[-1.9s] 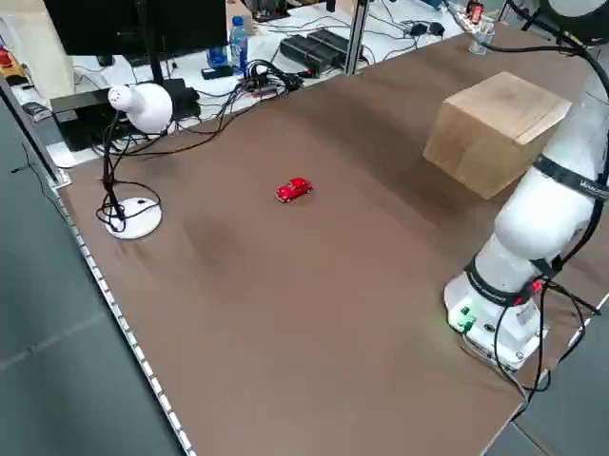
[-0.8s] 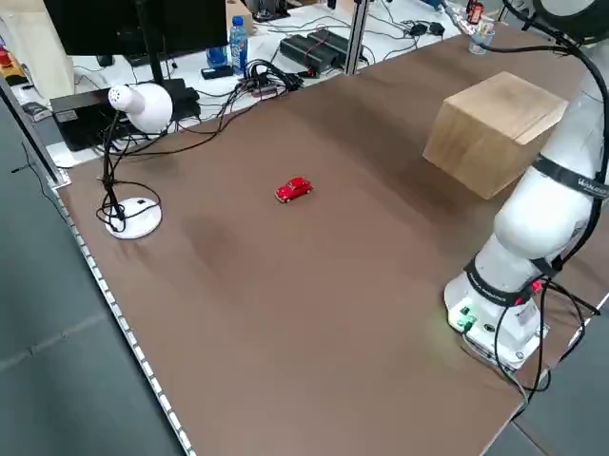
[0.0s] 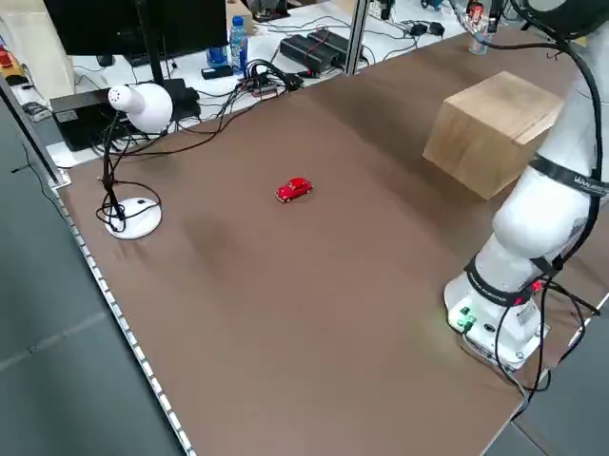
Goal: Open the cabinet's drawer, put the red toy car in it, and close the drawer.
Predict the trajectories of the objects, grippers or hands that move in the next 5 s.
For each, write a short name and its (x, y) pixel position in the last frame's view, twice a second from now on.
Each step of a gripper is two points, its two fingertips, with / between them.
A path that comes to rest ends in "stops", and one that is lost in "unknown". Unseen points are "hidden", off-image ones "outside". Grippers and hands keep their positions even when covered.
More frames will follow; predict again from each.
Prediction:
black robot gripper: (470, 23)/(491, 28) (459, 45)/(479, 45) (448, 68)/(468, 61) (448, 79)/(467, 72) (452, 87)/(468, 81) (455, 90)/(471, 84) (458, 93)/(473, 86) stops

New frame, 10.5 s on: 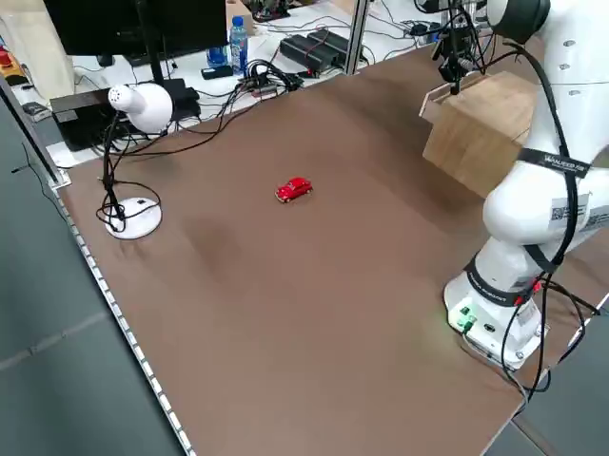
wooden cabinet drawer: (478, 106) (473, 104) (468, 102) (465, 100) (462, 99) stops
black robot gripper: (454, 94)/(458, 89) (454, 94)/(457, 90) (454, 94)/(457, 90) (454, 94)/(457, 90) (454, 94)/(457, 90) (454, 94)/(457, 90) (454, 94)/(457, 90) (454, 94)/(457, 90) (448, 90)/(451, 86) (420, 70)/(423, 67) (377, 68)/(381, 65)

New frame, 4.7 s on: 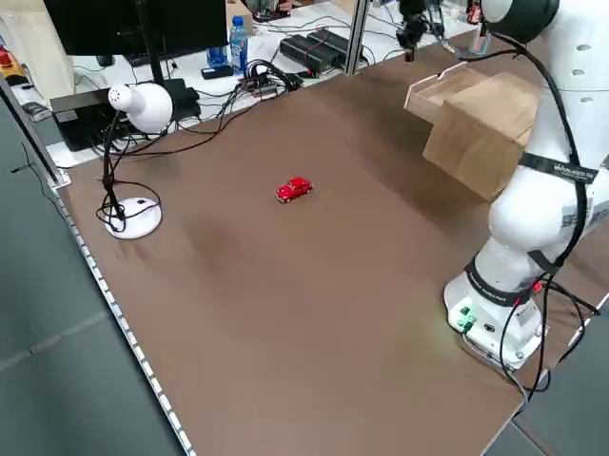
red toy car: (294, 190) (294, 190) (294, 190) (294, 190) (294, 190) (294, 190) (293, 188) (309, 169) (353, 128) (398, 87) (424, 74)
black robot gripper: (408, 62)/(412, 59) (357, 73)/(360, 69) (321, 118)/(322, 112) (307, 160)/(304, 151) (301, 187)/(294, 176) (301, 197)/(292, 182) (299, 197)/(290, 183) (316, 175)/(307, 164) (361, 133)/(352, 123) (405, 92)/(397, 83) (431, 79)/(422, 70)

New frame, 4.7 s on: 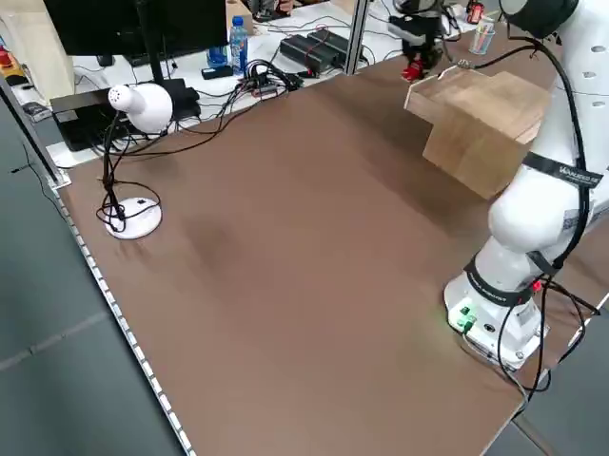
red toy car: (416, 70) (430, 76) (444, 81) (447, 89) (444, 96) stops
black robot gripper: (423, 75)/(415, 66) (437, 81)/(427, 72) (450, 87)/(439, 78) (456, 93)/(442, 84) (455, 94)/(437, 85) (443, 73)/(428, 63) (432, 52)/(419, 41) (448, 40)/(437, 31) (471, 30)/(462, 24) (466, 42)/(459, 39) (453, 59)/(448, 59)

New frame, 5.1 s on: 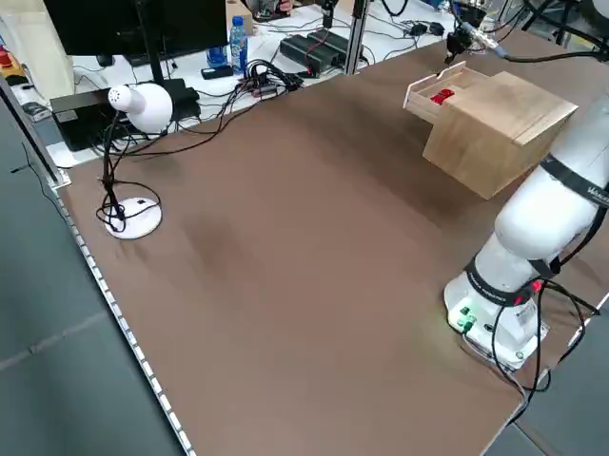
wooden cabinet drawer: (461, 98) (462, 98) (463, 99) (464, 99) (467, 100) (469, 102) (474, 104) (479, 106) (484, 108) hidden hidden
black robot gripper: (451, 63)/(446, 63) (455, 64)/(451, 64) (460, 65)/(455, 65) (463, 66)/(458, 66) (464, 68)/(459, 68) (466, 69)/(462, 69) (470, 71)/(465, 71) (474, 73)/(469, 73) (478, 75)/(473, 75) (483, 76)/(478, 76) (488, 77)/(483, 77)

